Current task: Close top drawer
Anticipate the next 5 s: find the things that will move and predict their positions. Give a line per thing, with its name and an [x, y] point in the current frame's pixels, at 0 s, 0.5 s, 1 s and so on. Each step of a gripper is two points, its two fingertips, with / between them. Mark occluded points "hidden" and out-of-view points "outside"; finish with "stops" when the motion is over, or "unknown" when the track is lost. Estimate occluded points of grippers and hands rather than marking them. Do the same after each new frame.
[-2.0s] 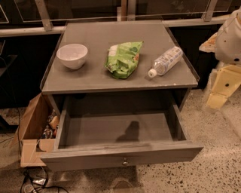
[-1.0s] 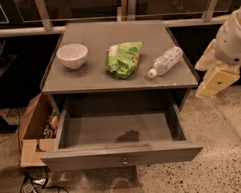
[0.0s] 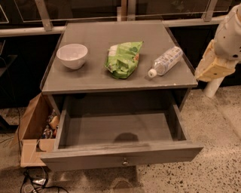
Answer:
robot gripper with yellow fingers: [195, 74]/[196, 79] [192, 87]/[191, 93] [190, 100]/[189, 106] [189, 110]/[188, 116] [186, 123]/[185, 128] [183, 134]/[182, 139] [180, 142]/[180, 147] [178, 149]/[177, 154] [175, 154]/[175, 159] [173, 158]/[172, 163] [169, 159]/[169, 164]

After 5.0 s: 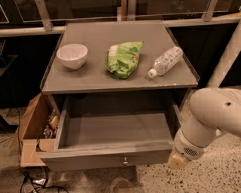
robot gripper with yellow fingers: [169, 159]/[169, 164] [167, 162]/[166, 167] [165, 162]/[164, 167] [163, 159]/[162, 164] [161, 157]/[160, 161] [159, 150]/[158, 154] [159, 148]/[158, 152] [169, 159]/[168, 163] [171, 161]/[170, 166] [168, 158]/[167, 163] [163, 151]/[162, 155]

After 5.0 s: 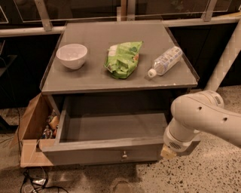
gray top drawer: [121, 126] [121, 123] [120, 119] [120, 117] [120, 114] [120, 112] [119, 110] [119, 109] [119, 108] stops
robot gripper with yellow fingers: [163, 151]/[162, 155] [160, 144]/[159, 148] [156, 136]/[155, 141] [151, 132]/[150, 136] [147, 128]/[146, 132] [144, 124]/[143, 128] [140, 120]/[139, 124] [140, 120]/[140, 123] [140, 119]/[140, 123] stops

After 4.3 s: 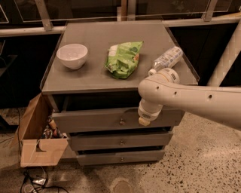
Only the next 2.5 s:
robot gripper with yellow fingers: [140, 119]/[140, 123] [140, 118]/[140, 121] [139, 117]/[140, 120] [139, 116]/[140, 119] [147, 122]/[148, 126] [156, 127]/[156, 132]

